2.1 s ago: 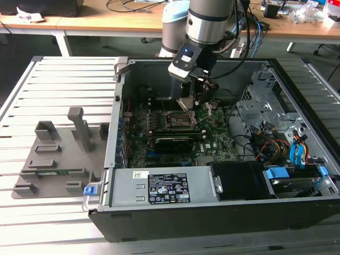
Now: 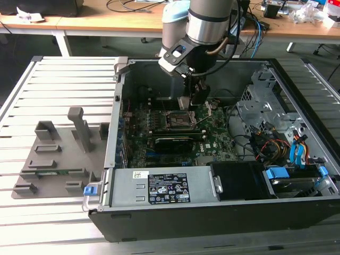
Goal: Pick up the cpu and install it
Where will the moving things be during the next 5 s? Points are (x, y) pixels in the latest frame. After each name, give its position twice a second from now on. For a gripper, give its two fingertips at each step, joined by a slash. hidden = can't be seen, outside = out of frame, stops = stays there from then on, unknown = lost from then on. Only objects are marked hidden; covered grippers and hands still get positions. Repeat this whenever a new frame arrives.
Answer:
silver square CPU: (186, 103) (186, 103) (186, 104) (186, 106) (185, 107) (185, 108) (185, 110) (185, 111) (184, 112) stops
gripper: (190, 114)/(187, 102) (190, 114)/(187, 102) (190, 115)/(187, 103) (190, 116)/(187, 104) (190, 117)/(187, 106) (190, 119)/(186, 107) (189, 120)/(186, 108) (189, 121)/(186, 109) (189, 122)/(186, 110) (189, 124)/(186, 112) (188, 125)/(185, 113)

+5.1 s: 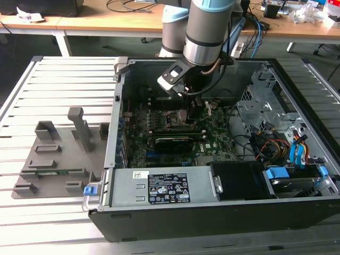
gripper: (188, 125)/(185, 114) (188, 127)/(185, 115) (187, 123)/(184, 112) (185, 124)/(182, 113) (184, 125)/(181, 114) (184, 126)/(181, 115) (183, 127)/(180, 116) stops

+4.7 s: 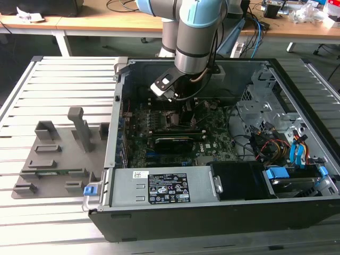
gripper: (181, 128)/(179, 117) (181, 129)/(179, 116) (182, 127)/(179, 114) (182, 123)/(180, 112) (181, 119)/(180, 116) (180, 117)/(180, 117) (181, 112)/(181, 112) (182, 108)/(182, 108) (182, 102)/(182, 102) (183, 97)/(183, 97) (183, 94)/(183, 94)

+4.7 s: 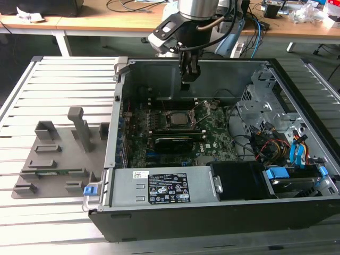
gripper: (183, 94)/(183, 94) (183, 94)/(183, 94) (183, 94)/(183, 94) (183, 93)/(183, 93) (187, 93)/(187, 93) (193, 93)/(193, 93) (201, 93)/(201, 93) (208, 93)/(208, 93) (215, 94)/(215, 94) (217, 98)/(217, 98) (218, 103)/(218, 103)

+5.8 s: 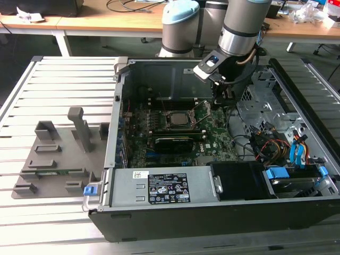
metal CPU socket retention bracket: (201, 113) (201, 112) (200, 112) (199, 111) (197, 111) (193, 111) (183, 116) (180, 118) stops
gripper: (214, 110)/(214, 110) (214, 110)/(214, 110) (212, 110)/(212, 110) (208, 110)/(208, 110) (205, 110)/(205, 110) (200, 111)/(200, 110) (197, 111)/(197, 111) (195, 111)/(195, 111) (192, 111)/(192, 111) (187, 112)/(187, 112) (181, 114)/(181, 114)

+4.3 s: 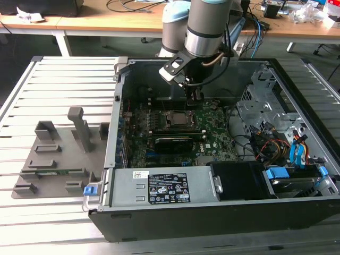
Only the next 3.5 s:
gripper: (189, 112)/(189, 112) (184, 113)/(184, 113) (178, 117)/(178, 117) (173, 120)/(173, 120) (173, 121)/(173, 121) (174, 121)/(174, 121) (179, 120)/(179, 120) (181, 110)/(181, 110)

